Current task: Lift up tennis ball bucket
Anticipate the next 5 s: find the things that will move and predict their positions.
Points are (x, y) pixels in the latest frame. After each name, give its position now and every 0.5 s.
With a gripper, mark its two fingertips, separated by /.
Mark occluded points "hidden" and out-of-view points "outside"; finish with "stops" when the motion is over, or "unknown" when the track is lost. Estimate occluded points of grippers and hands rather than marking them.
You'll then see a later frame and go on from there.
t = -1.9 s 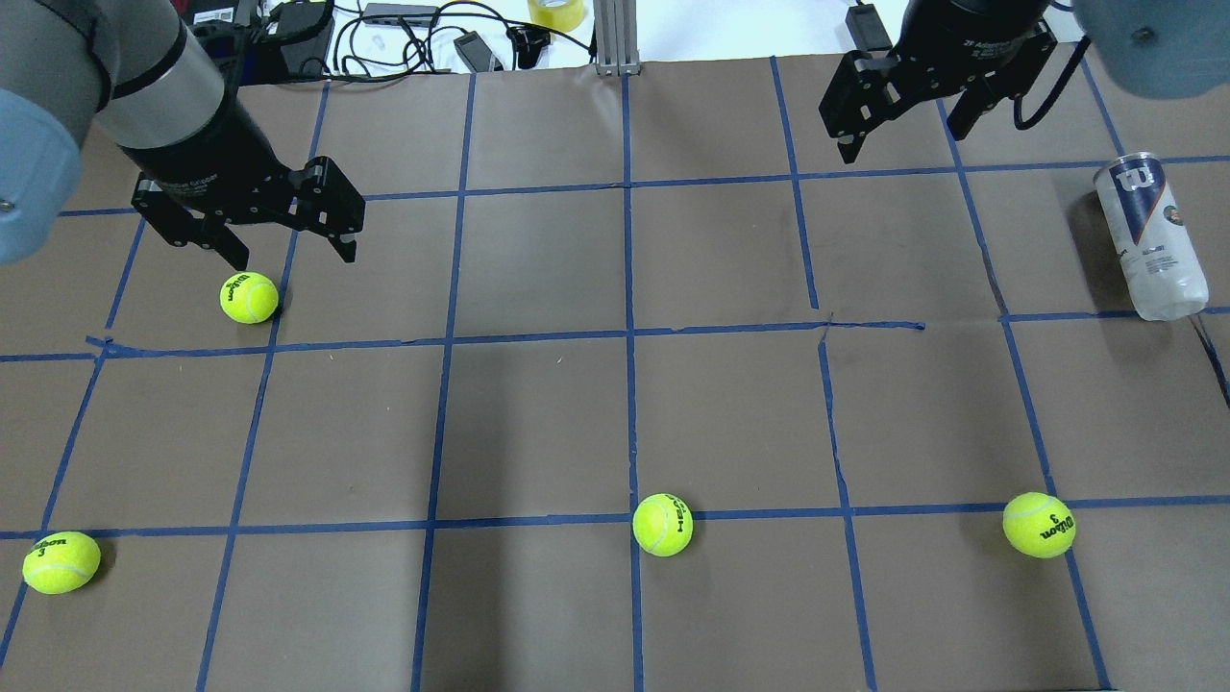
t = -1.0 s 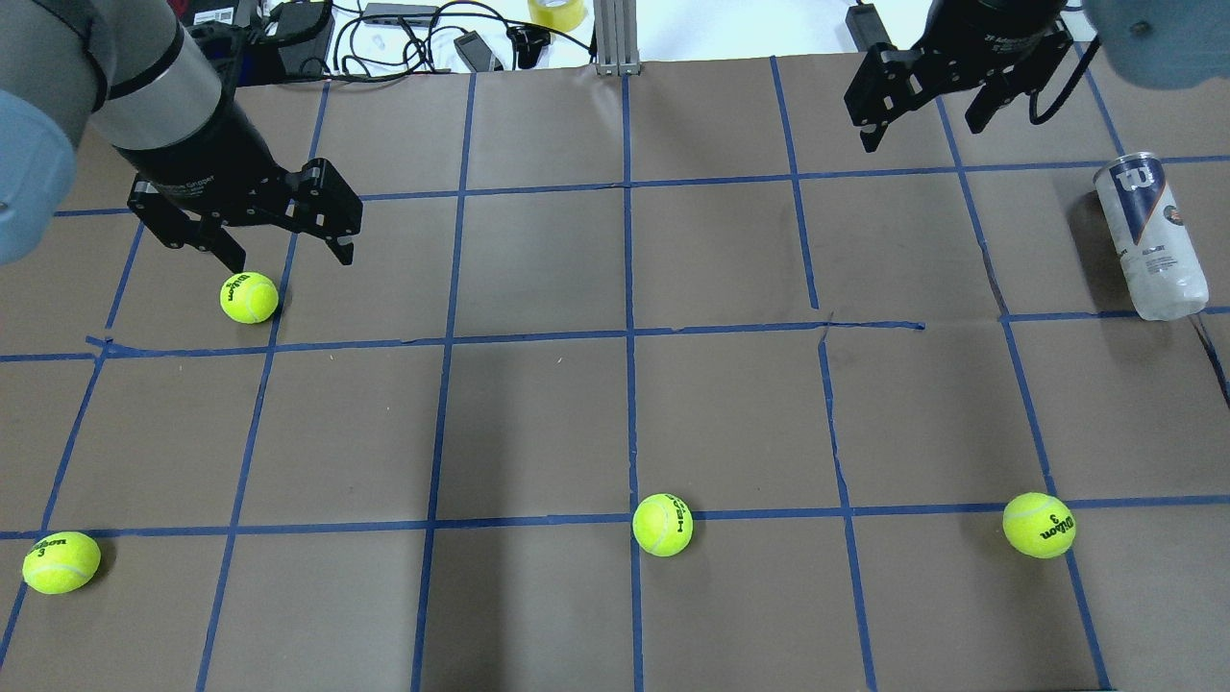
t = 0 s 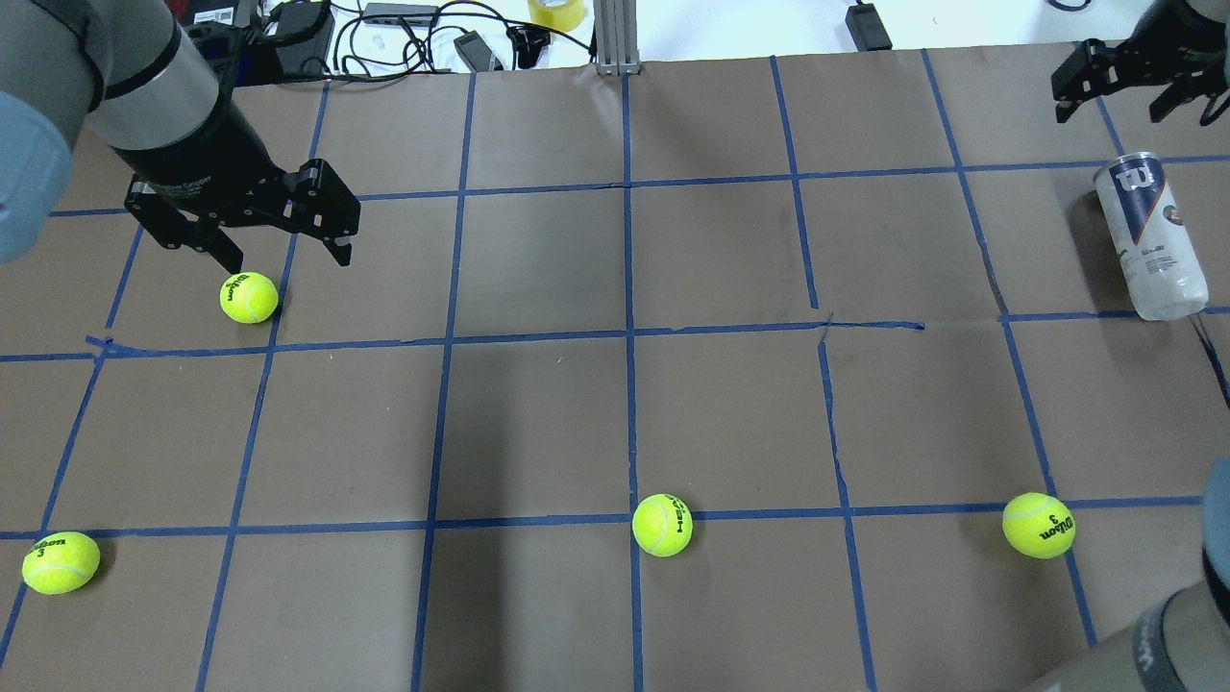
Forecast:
clear tennis ball can: (1149, 236) (1149, 236) (1155, 238) (1159, 238) (1159, 238) (1159, 238) (1159, 238) (1159, 238) (1149, 228) (1111, 187) (1036, 166)
robot's right gripper: (1066, 113)/(1153, 113) (1098, 146)/(1172, 148) (1096, 172)/(1165, 173) (1091, 183)/(1158, 182) (1089, 183)/(1152, 169) (1087, 185)/(1141, 161) (1084, 187)/(1139, 166) (1085, 192)/(1139, 174) (1089, 195)/(1134, 179) (1066, 141)/(1114, 120) (929, 130)/(971, 97)

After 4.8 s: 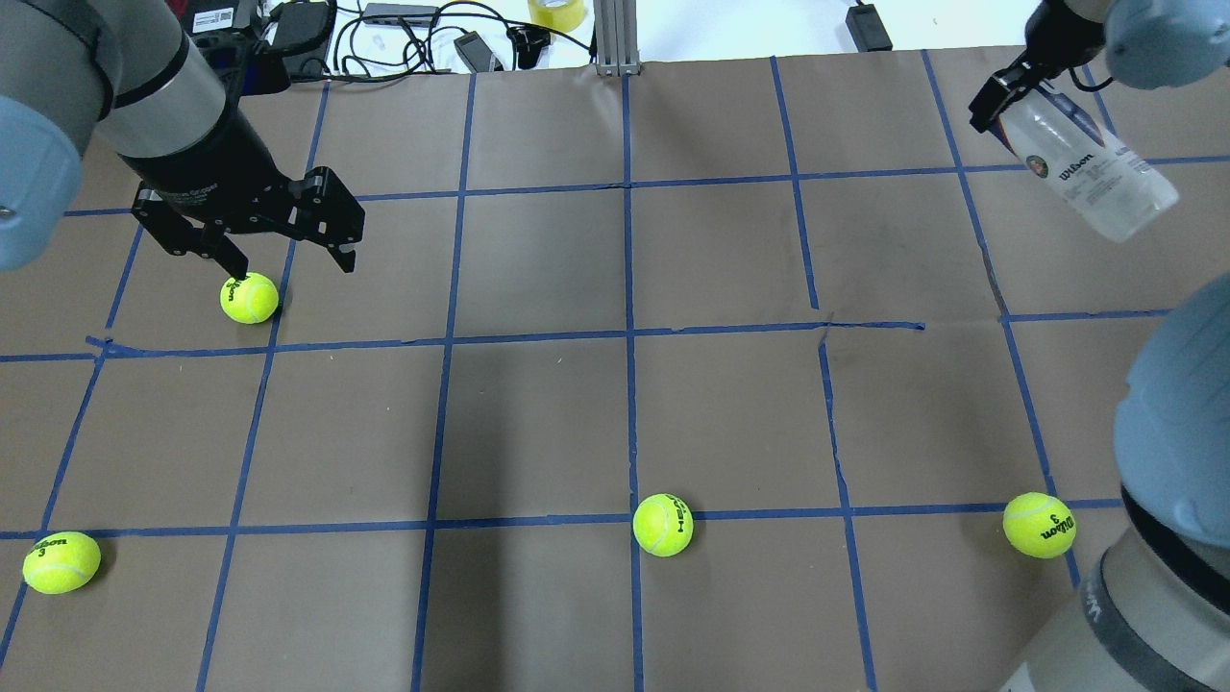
clear tennis ball can: (1086, 160) (932, 179) (781, 201) (684, 246) (633, 282) (617, 301) (605, 305) stops
robot's left gripper: (247, 271)/(347, 264) (247, 271)/(347, 264) (247, 272)/(347, 265) (247, 271)/(347, 264) (247, 271)/(346, 264) (226, 267)/(326, 257) (208, 269)/(304, 255) (224, 270)/(317, 255) (268, 255)/(353, 235) (327, 244)/(403, 223) (392, 243)/(458, 217)
robot's right gripper: (976, 124)/(1020, 95) (821, 156)/(854, 115) (673, 215)/(688, 164) (590, 276)/(593, 224) (550, 307)/(552, 258) (541, 320)/(546, 270) (529, 318)/(537, 257) (566, 239)/(583, 176) (697, 158)/(745, 95) (838, 138)/(932, 86) (857, 161)/(965, 144)

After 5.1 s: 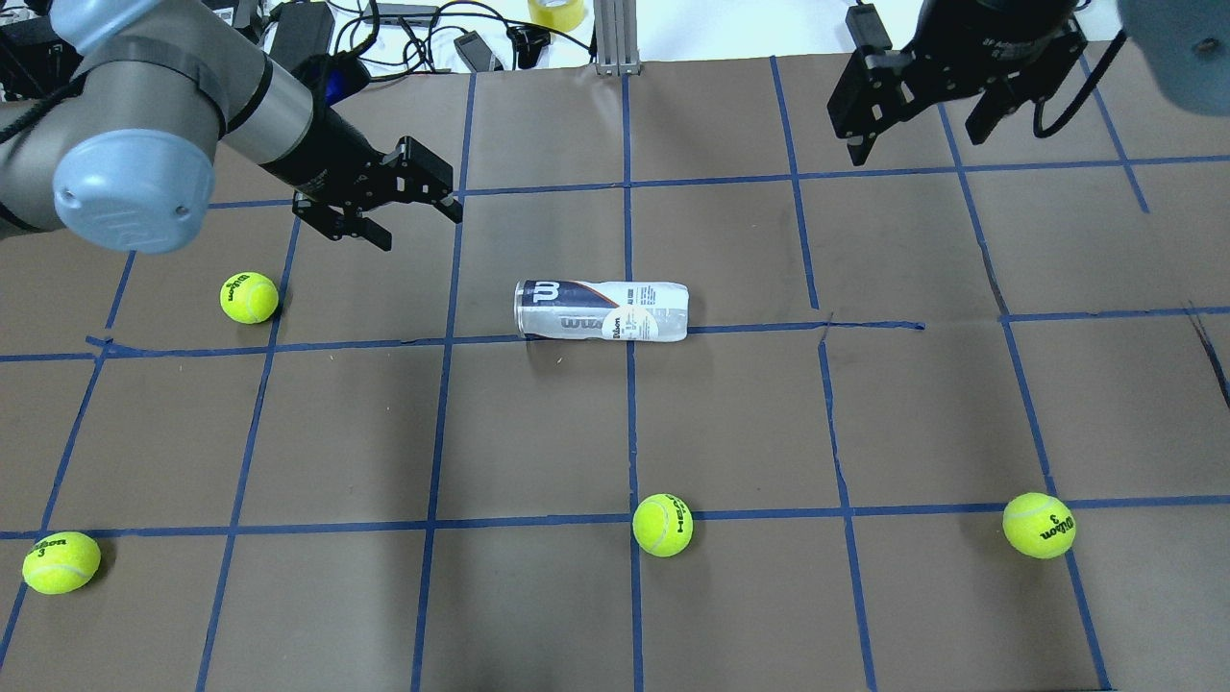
clear tennis ball can: (602, 309) (602, 309) (602, 309) (588, 299) (533, 255) (477, 211) (472, 201) (483, 202) (494, 203) stops
robot's left gripper: (408, 248)/(470, 222) (483, 288)/(537, 264) (516, 307)/(569, 286) (533, 308)/(569, 292) (545, 258)/(554, 255) (498, 172)/(500, 171) (459, 157)/(461, 156) (492, 166)/(493, 166) (514, 185)/(515, 185) (506, 188)/(547, 183) (469, 157)/(551, 146)

